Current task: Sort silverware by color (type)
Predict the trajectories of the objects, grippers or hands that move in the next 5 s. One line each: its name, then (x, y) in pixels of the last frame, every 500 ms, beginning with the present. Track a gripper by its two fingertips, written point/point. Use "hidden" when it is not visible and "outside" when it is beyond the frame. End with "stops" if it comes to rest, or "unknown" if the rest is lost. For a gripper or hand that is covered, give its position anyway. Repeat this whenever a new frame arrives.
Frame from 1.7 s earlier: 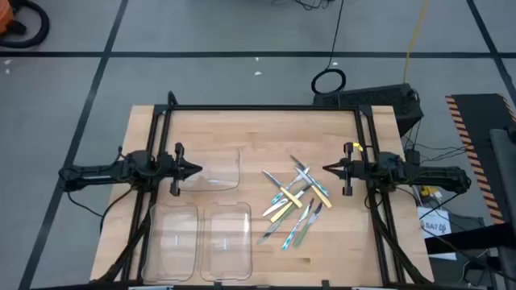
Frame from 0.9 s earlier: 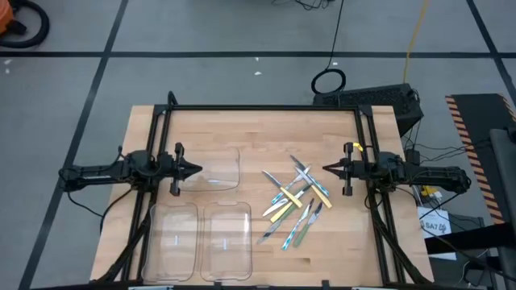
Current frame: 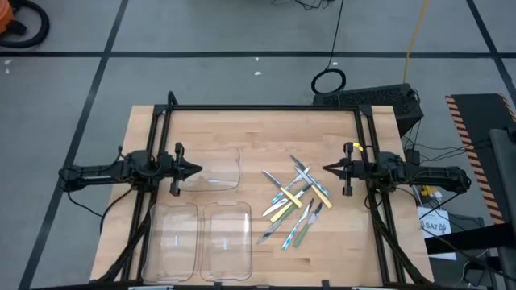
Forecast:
robot's left gripper: (203, 169)/(202, 170) (203, 169)/(202, 170) (203, 169)/(202, 170) (203, 169)/(202, 170) (203, 169)/(202, 170) (203, 169)/(202, 170) (203, 169)/(202, 170) (202, 167)/(202, 168) (200, 164)/(200, 165) (207, 164)/(207, 165) (215, 164)/(215, 165)
robot's right gripper: (321, 169)/(321, 169) (321, 169)/(321, 169) (321, 169)/(321, 169) (321, 169)/(321, 169) (328, 163)/(328, 163) (330, 148)/(330, 148) (319, 160)/(320, 160) (305, 178)/(305, 178) (295, 190)/(295, 189) (294, 195)/(296, 188) (290, 196)/(293, 187)

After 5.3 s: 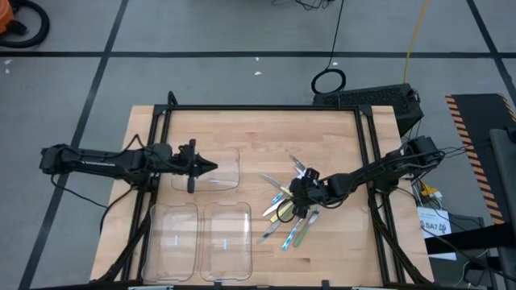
yellow-handled knife: (283, 189) (283, 188) (284, 186) (285, 184) (287, 181) (284, 175) (281, 170) (277, 175) (277, 175) (276, 172) (276, 170)
robot's left gripper: (218, 166)/(218, 167) (219, 165)/(219, 166) (219, 165)/(219, 166) (219, 165)/(219, 166) (218, 173)/(218, 175) (217, 167)/(217, 168) (221, 154)/(222, 163) (241, 157)/(242, 166) (243, 152)/(246, 163) (236, 145)/(243, 157) (238, 154)/(243, 167)
robot's right gripper: (290, 196)/(293, 187) (290, 197)/(293, 190) (292, 195)/(293, 191) (297, 193)/(298, 190) (302, 187)/(303, 183) (301, 180)/(302, 175) (297, 173)/(298, 168) (294, 175)/(294, 171) (294, 175)/(294, 171) (295, 171)/(296, 167) (294, 169)/(294, 164)

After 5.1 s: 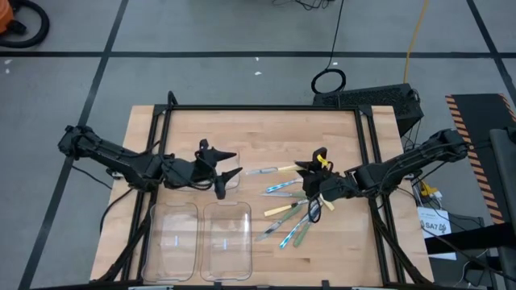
yellow-handled knife: (276, 169) (272, 174) (268, 180) (268, 180) (268, 180) (268, 182) (261, 186) (247, 201) (228, 209) (209, 200) (202, 205)
robot's left gripper: (238, 155)/(243, 169) (249, 162)/(253, 179) (273, 174)/(275, 189) (279, 172)/(280, 185) (276, 168)/(276, 178) (276, 174)/(276, 176) (267, 179)/(267, 182) (252, 191)/(253, 193) (234, 201)/(235, 203) (213, 195)/(214, 197) (207, 203)/(209, 205)
robot's right gripper: (295, 166)/(295, 162) (291, 168)/(292, 165) (287, 174)/(287, 170) (286, 174)/(287, 170) (286, 174)/(287, 170) (285, 177)/(286, 173) (285, 179)/(287, 170) (287, 176)/(290, 165) (287, 178)/(290, 166) (287, 185)/(289, 173) (291, 195)/(293, 183)

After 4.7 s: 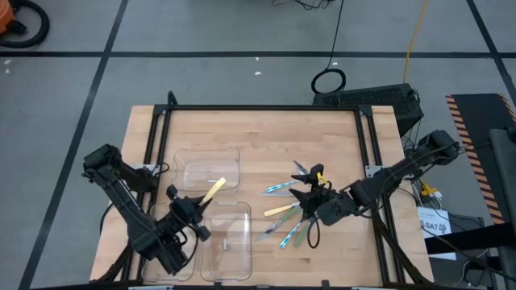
yellow-handled knife: (205, 201) (200, 209) (191, 218) (182, 228) (175, 235) (176, 234) (176, 232) (177, 235) (179, 238) (181, 241) (184, 244)
robot's left gripper: (210, 196)/(212, 198) (204, 206)/(206, 208) (195, 216)/(197, 218) (184, 227)/(186, 228) (175, 237)/(177, 238) (175, 239)/(177, 240) (178, 231)/(181, 232) (178, 232)/(180, 233) (175, 232)/(179, 234) (175, 230)/(179, 233) (200, 235)/(202, 239)
robot's right gripper: (289, 188)/(291, 176) (291, 196)/(293, 183) (291, 197)/(293, 184) (291, 197)/(294, 184) (291, 203)/(294, 189) (291, 206)/(294, 192) (291, 207)/(294, 193) (291, 208)/(293, 194) (291, 208)/(293, 194) (291, 208)/(293, 194) (296, 221)/(296, 207)

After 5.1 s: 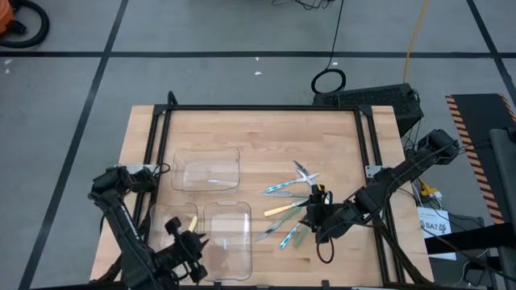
green-handled knife: (309, 225) (309, 225) (309, 225) (309, 225) (309, 225) (313, 219) stops
robot's left gripper: (207, 234)/(209, 238) (225, 215)/(227, 219) (232, 215)/(235, 219) stops
robot's right gripper: (298, 220)/(298, 206) (319, 200)/(325, 189) (322, 205)/(329, 196) (319, 209)/(326, 199) (322, 205)/(329, 195) (327, 200)/(334, 191) (327, 202)/(333, 193) (329, 203)/(333, 197) (329, 199)/(335, 191) (335, 200)/(337, 196) (332, 201)/(333, 198)

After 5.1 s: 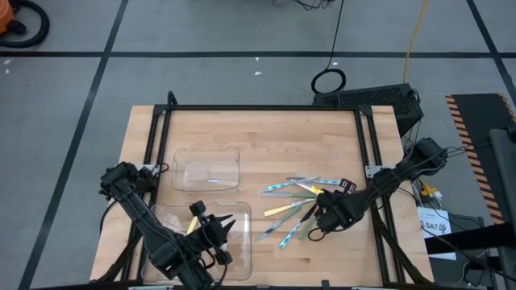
yellow-handled knife: (317, 192) (302, 199) (292, 206) (286, 215) stops
robot's left gripper: (233, 214)/(236, 219) (236, 210)/(238, 215) (249, 220)/(250, 225) (257, 218)/(261, 232) (270, 219)/(273, 233) (287, 213)/(288, 228) (289, 214)/(289, 227) (286, 213)/(287, 226) (285, 215)/(286, 222) (283, 208)/(285, 222) (281, 208)/(282, 213)
robot's right gripper: (331, 201)/(333, 198) (319, 206)/(320, 202) (309, 211)/(310, 207) (299, 217)/(299, 213) (294, 217)/(294, 213) stops

